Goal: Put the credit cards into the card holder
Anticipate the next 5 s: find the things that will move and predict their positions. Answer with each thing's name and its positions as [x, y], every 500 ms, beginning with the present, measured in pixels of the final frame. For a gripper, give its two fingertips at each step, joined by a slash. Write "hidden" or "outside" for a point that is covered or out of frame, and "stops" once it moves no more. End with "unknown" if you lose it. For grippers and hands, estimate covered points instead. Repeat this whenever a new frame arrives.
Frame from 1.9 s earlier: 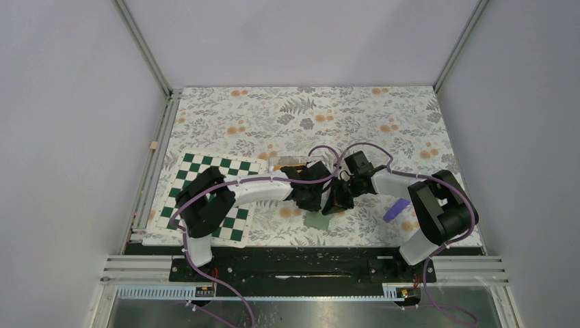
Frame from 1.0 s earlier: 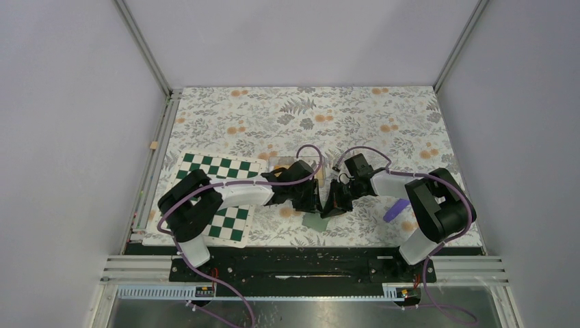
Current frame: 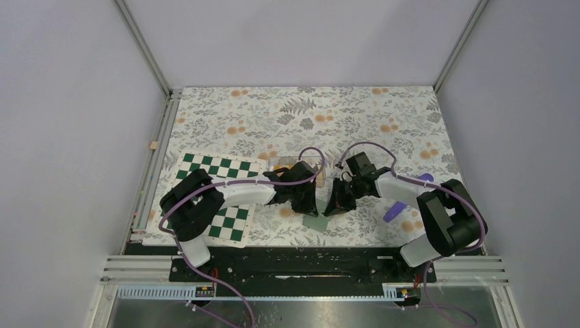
robot's left gripper: [317, 214]/[317, 214] [316, 214]/[317, 214] [315, 213]/[321, 212] [319, 211]/[320, 211] [318, 211]/[318, 211] [315, 211]/[315, 211] [313, 211]/[314, 211] [298, 207]/[317, 208] [298, 211]/[306, 211] [301, 211]/[304, 211] [303, 215]/[313, 215]

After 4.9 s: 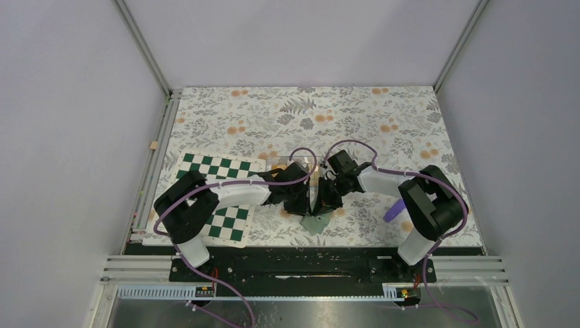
robot's left gripper: [305, 214]/[311, 214] [305, 215]/[313, 215] [313, 210]/[323, 210] [320, 216]/[323, 215] [320, 218]/[320, 218] [319, 216]/[319, 216] stops

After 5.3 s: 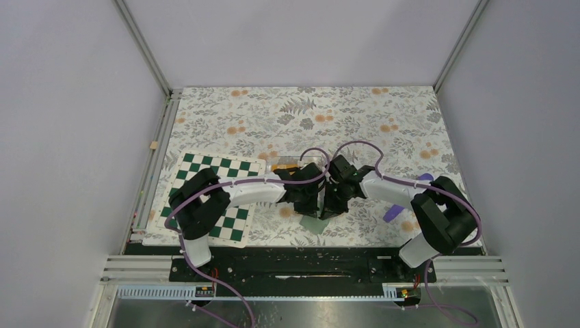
robot's left gripper: [315, 216]/[316, 216] [314, 217]/[314, 217] [314, 217]/[314, 217] [316, 216]/[319, 216] [316, 218]/[323, 216] [319, 225]/[326, 223] [320, 223]/[326, 221] [320, 218]/[324, 217] [322, 216]/[322, 215] [318, 211]/[318, 211] [313, 211]/[314, 211]

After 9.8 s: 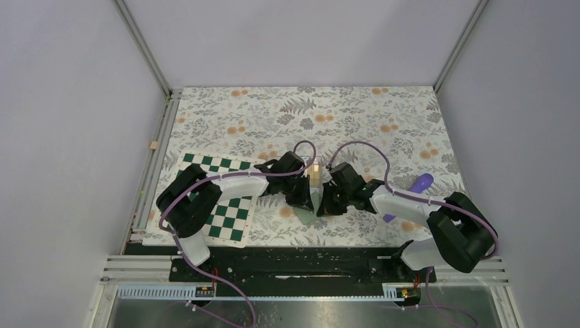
green card holder: [307, 209] [305, 208] [305, 207] [302, 204] [300, 202] [301, 202] [313, 204] [318, 209] [316, 217] [316, 229] [316, 233]
robot's left gripper: [313, 209]/[313, 209] [312, 203]/[313, 203] [311, 202]/[311, 203] [306, 199]/[311, 200] [301, 197]/[308, 198] [288, 194]/[302, 195] [302, 210]/[312, 209] [302, 212]/[312, 209] [306, 214]/[311, 213] [293, 238]/[310, 235] [310, 232]/[320, 230]
robot's right gripper: [318, 214]/[318, 214] [316, 209]/[316, 209] [315, 208]/[315, 208] [310, 207]/[310, 207] [308, 206]/[308, 206] [310, 206]/[310, 206] [327, 201]/[327, 201] [329, 207]/[338, 210] [323, 217]/[327, 218] [326, 240]/[340, 242] [338, 233]/[338, 233]

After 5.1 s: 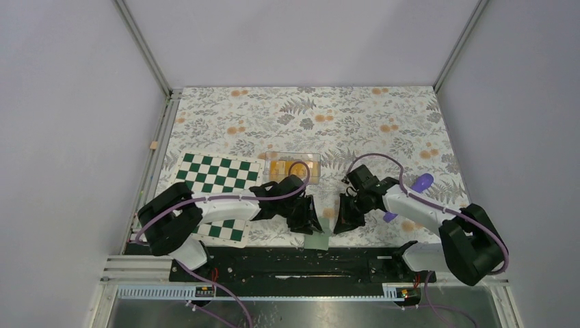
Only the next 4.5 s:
robot's right gripper: [335, 232]/[335, 232] [328, 230]/[328, 230] [327, 230]/[327, 230] [327, 228]/[327, 228] [324, 230]/[324, 230] [323, 233]/[323, 233] [324, 234]/[324, 234] [326, 233]/[326, 233] [331, 230]/[331, 230] [325, 228]/[325, 228]

